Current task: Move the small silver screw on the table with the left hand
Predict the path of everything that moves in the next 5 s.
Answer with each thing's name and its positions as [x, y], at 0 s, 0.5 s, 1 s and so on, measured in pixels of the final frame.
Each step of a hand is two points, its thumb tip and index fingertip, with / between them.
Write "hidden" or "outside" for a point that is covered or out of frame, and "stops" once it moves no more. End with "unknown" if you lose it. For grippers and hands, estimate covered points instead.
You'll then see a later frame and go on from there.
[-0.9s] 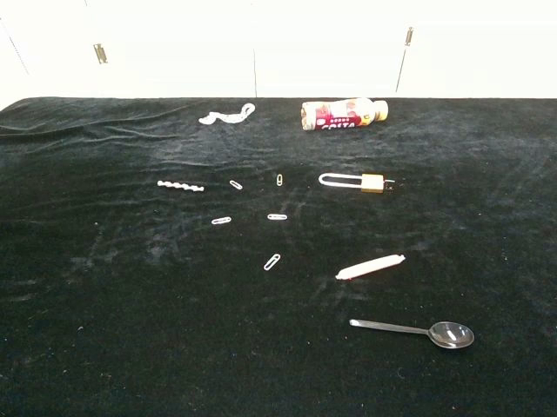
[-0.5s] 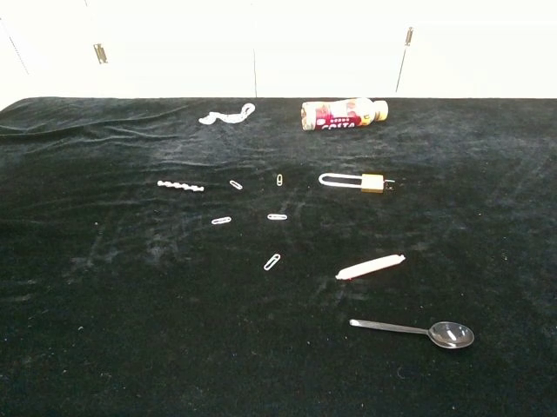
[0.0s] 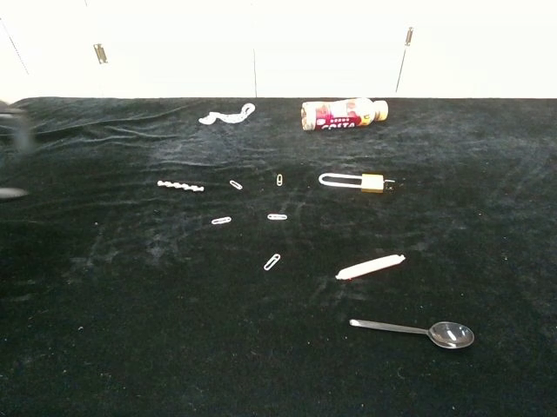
silver screw-like magnetic rod: [180, 186] [180, 186] [180, 186] [180, 186] [172, 186] [165, 182] [187, 169] [231, 179] [250, 191] [246, 194] [230, 193]
left robot hand: [25, 193]/[25, 153] [147, 167]/[149, 148] [171, 182]/[174, 168] [182, 192]/[185, 181] [183, 193]/[176, 183] [182, 185]/[168, 178] [206, 172]/[189, 165] [254, 178]/[236, 173] [274, 188]/[257, 184] [270, 190]/[254, 187] [253, 189]/[238, 187]

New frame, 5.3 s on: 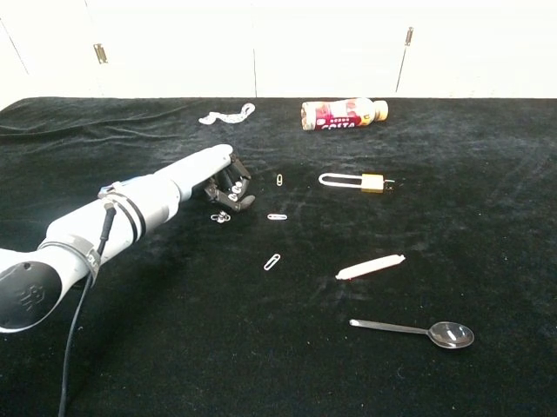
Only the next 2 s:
silver screw-like magnetic rod: [230, 202] [206, 168] [141, 156] [141, 212] [137, 228]
paper clip: [220, 217] [197, 184] [134, 174] [143, 201] [148, 214]
left robot hand: [253, 197]/[238, 195] [231, 165]/[215, 162] [167, 152]/[151, 153] [135, 178]/[157, 119] outside

